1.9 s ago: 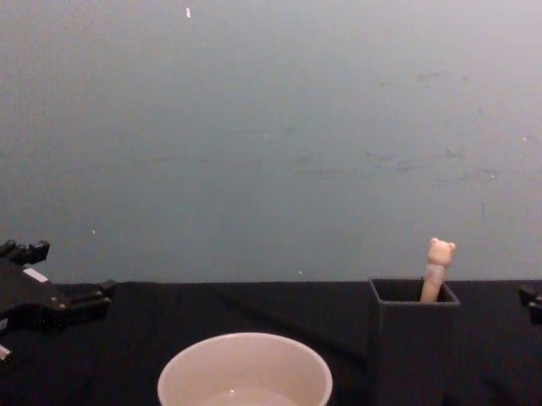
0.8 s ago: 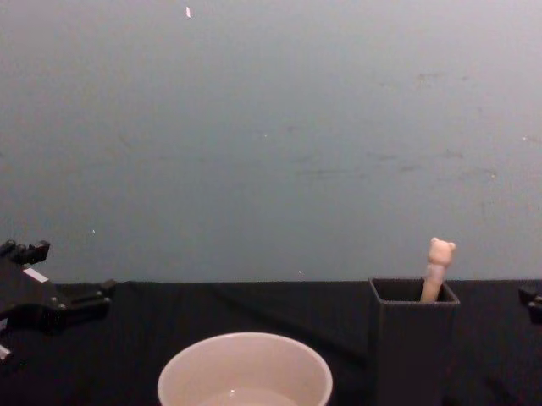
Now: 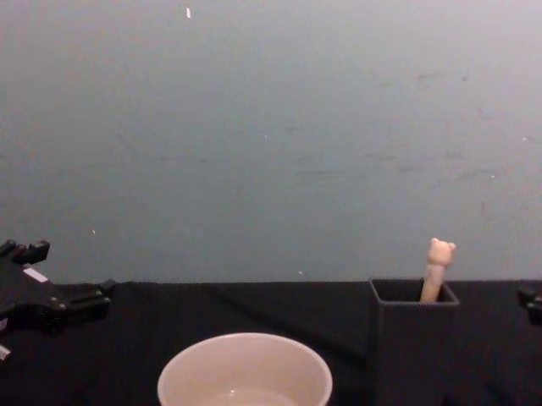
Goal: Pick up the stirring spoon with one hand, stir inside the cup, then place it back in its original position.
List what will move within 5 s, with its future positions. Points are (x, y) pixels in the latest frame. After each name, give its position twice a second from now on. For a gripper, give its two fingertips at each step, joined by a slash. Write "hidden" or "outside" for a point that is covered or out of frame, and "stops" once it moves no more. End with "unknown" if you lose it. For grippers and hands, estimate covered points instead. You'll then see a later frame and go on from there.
spoon with bear-shaped handle: (421, 328) (421, 328) (421, 328) (421, 328) (421, 328) (421, 328) (421, 328) (417, 311) (418, 238) (423, 161) (353, 164)
robot's right gripper: (529, 295)/outside (496, 275)/outside (453, 265)/(502, 248) (415, 262)/(463, 252) (403, 263)/(450, 253) (407, 262)/(445, 254) (420, 259)/(436, 256) (421, 255)/(431, 253) (423, 163)/(434, 161) (436, 82)/(447, 82) (364, 86)/(373, 84)

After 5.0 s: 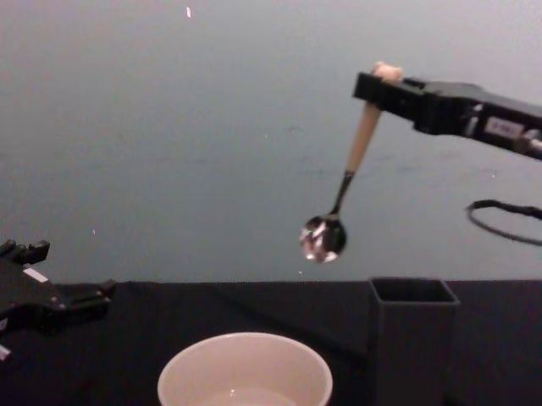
spoon with bear-shaped handle: (353, 164) (279, 219) (257, 274) (242, 317) (239, 332) (250, 329) (272, 324) (270, 343) (218, 345) (229, 321) (252, 315)
robot's right gripper: (364, 86)/(373, 84) (281, 140)/(291, 135) (243, 207)/(253, 198) (226, 254)/(236, 242) (222, 271)/(232, 259) (237, 265)/(247, 254) (259, 257)/(268, 246) (256, 274)/(265, 261) (201, 274)/(211, 260) (212, 254)/(223, 242) (238, 247)/(248, 237)

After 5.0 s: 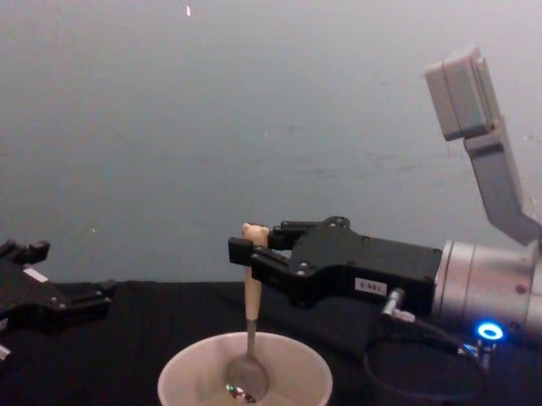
spoon with bear-shaped handle: (252, 315) (271, 330) (272, 350) (231, 348) (241, 327) (259, 322) (279, 327) (288, 351) (236, 357) (237, 347) (251, 333)
robot's right gripper: (238, 247)/(248, 237) (258, 252)/(268, 241) (262, 280)/(271, 267) (210, 281)/(220, 268) (224, 258)/(235, 247) (245, 256)/(256, 245) (264, 260)/(274, 249) (275, 278)/(284, 266) (222, 285)/(232, 271) (199, 262)/(210, 251) (236, 253)/(247, 243)

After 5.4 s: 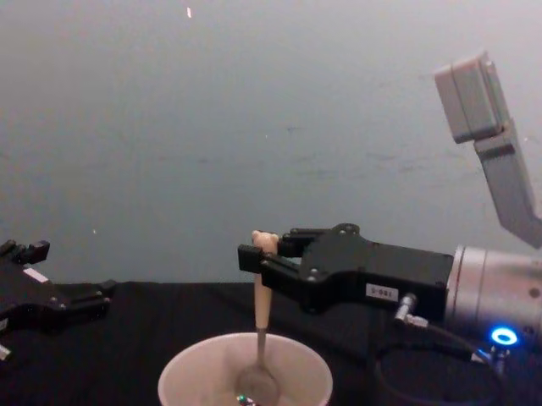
spoon with bear-shaped handle: (262, 322) (274, 338) (245, 358) (223, 353) (246, 335) (263, 306) (271, 261) (319, 209) (384, 163) (402, 184) (412, 228)
robot's right gripper: (247, 255)/(257, 245) (271, 264)/(280, 252) (226, 292)/(236, 279) (198, 280)/(209, 268) (240, 262)/(250, 252) (245, 257)/(256, 248) (251, 214)/(262, 206) (312, 126)/(324, 121) (379, 81)/(391, 76) (406, 105)/(418, 99) (404, 153)/(416, 147)

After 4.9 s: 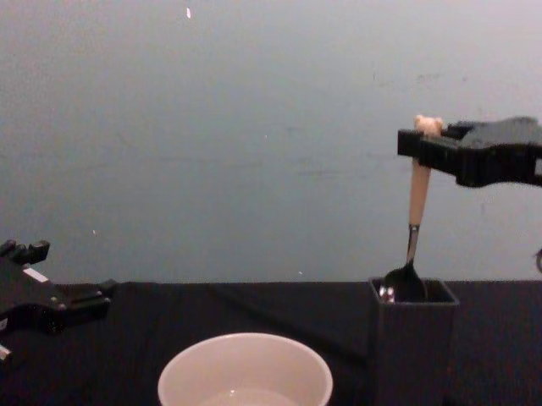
spoon with bear-shaped handle: (416, 216) (409, 262) (413, 293) (415, 309) (415, 317) (415, 325) (417, 327) stops
robot's right gripper: (406, 143)/(419, 137) (400, 191)/(414, 187) (408, 220)/(422, 216) (409, 248)/(422, 244) (409, 262)/(423, 257) (405, 263)/(424, 257) (388, 266)/(436, 252) (382, 249)/(443, 231) (446, 137)/(510, 123) (475, 232)/(539, 211) (467, 300)/(528, 275)

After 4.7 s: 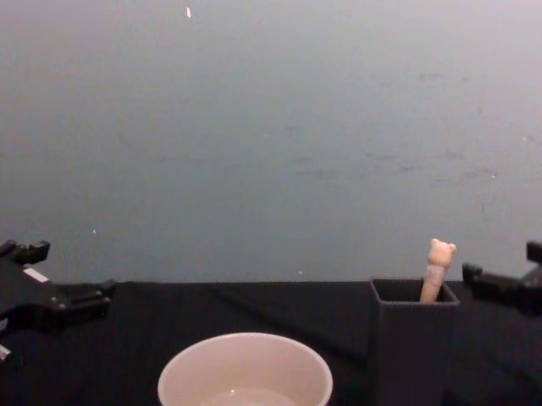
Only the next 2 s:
robot's right gripper: (472, 271)/(534, 248) (467, 303)/(527, 277) stops

